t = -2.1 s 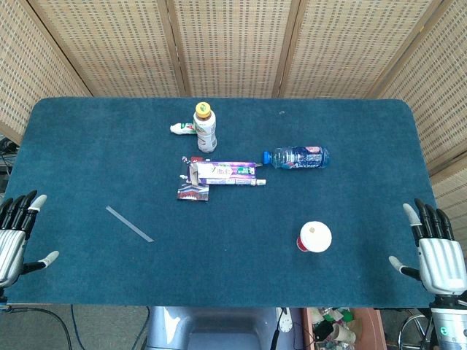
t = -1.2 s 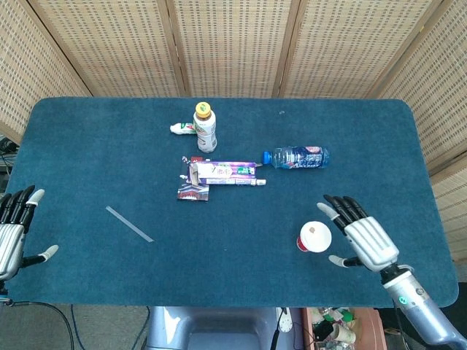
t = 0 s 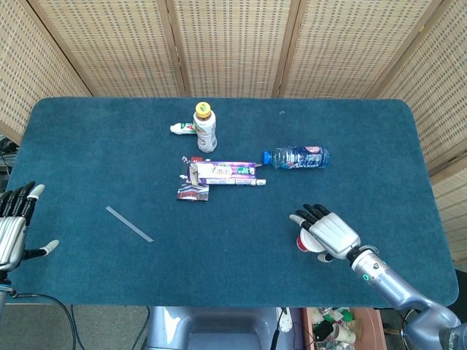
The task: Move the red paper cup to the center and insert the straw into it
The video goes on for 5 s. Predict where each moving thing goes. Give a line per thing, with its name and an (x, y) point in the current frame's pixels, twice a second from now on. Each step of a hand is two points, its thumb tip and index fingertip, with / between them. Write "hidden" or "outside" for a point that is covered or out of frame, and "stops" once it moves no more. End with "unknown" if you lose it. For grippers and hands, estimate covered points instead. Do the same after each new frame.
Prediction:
red paper cup with white lid: (314, 237) (306, 238) (259, 226) (212, 221) (190, 225) stops
left robot hand: (58, 241)/(44, 185) (55, 239)/(39, 184) (52, 236)/(34, 180) (50, 236)/(32, 179) (50, 236)/(33, 180) (52, 237)/(35, 180) (54, 239)/(38, 182) (55, 239)/(38, 182) (55, 238)/(39, 182) (63, 233)/(49, 177) (80, 225)/(77, 170)
right robot hand: (319, 257)/(290, 217) (312, 253)/(296, 223) (267, 241)/(245, 209) (219, 235)/(195, 203) (197, 241)/(174, 212) (200, 242)/(177, 212) (204, 243)/(179, 213) (208, 246)/(178, 210) (229, 232)/(198, 193) (293, 207)/(271, 166) (375, 208)/(371, 157)

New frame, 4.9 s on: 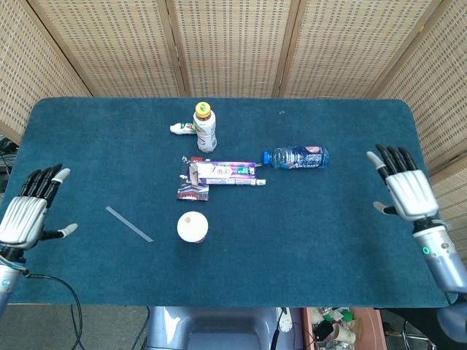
translucent plastic straw: (130, 224) (130, 224) (130, 224) (130, 224) (130, 224) (130, 224) (130, 224) (130, 225) (129, 207) (145, 180) (170, 174)
left robot hand: (77, 225)/(69, 170) (101, 221)/(114, 178) (111, 222)/(124, 201) (112, 220)/(120, 206) (114, 219)/(119, 210) (115, 218)/(119, 212) (116, 219)/(120, 213) (116, 218)/(117, 215) (116, 200)/(117, 196) (132, 164)/(134, 162) (165, 158)/(169, 158)
right robot hand: (375, 204)/(368, 153) (378, 227)/(388, 175) (384, 224)/(397, 173) (384, 223)/(398, 172) (383, 223)/(397, 173) (383, 223)/(397, 173) (382, 224)/(396, 173) (382, 223)/(397, 173) (382, 223)/(399, 172) (384, 222)/(402, 170) (385, 222)/(404, 169)

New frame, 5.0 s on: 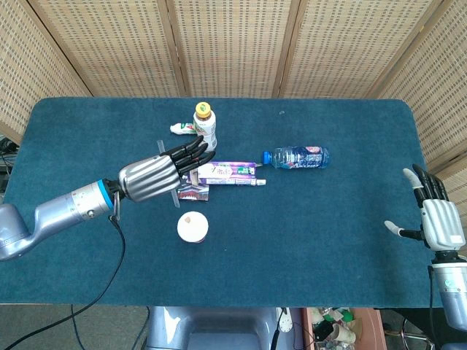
translucent plastic straw: (169, 174) (185, 184) (188, 194) (186, 193) (189, 195) (189, 198) (187, 203) (189, 210) (188, 216) (185, 221) hidden
left robot hand: (164, 157)/(168, 157) (181, 169)/(187, 171) (185, 182)/(190, 183) (182, 181)/(188, 182) (185, 183)/(191, 184) (186, 186)/(192, 187) (184, 191)/(190, 193) (186, 201)/(192, 202) (185, 206)/(198, 211) (172, 205)/(221, 216) (163, 203)/(219, 206)
right robot hand: (385, 222)/(404, 169) (386, 222)/(406, 168) (387, 222)/(407, 169) (388, 222)/(409, 168) (390, 221)/(411, 168) (390, 221)/(412, 168) (390, 221)/(412, 168) (392, 220)/(414, 167) (393, 220)/(416, 167) (391, 221)/(413, 168) (388, 222)/(409, 168)

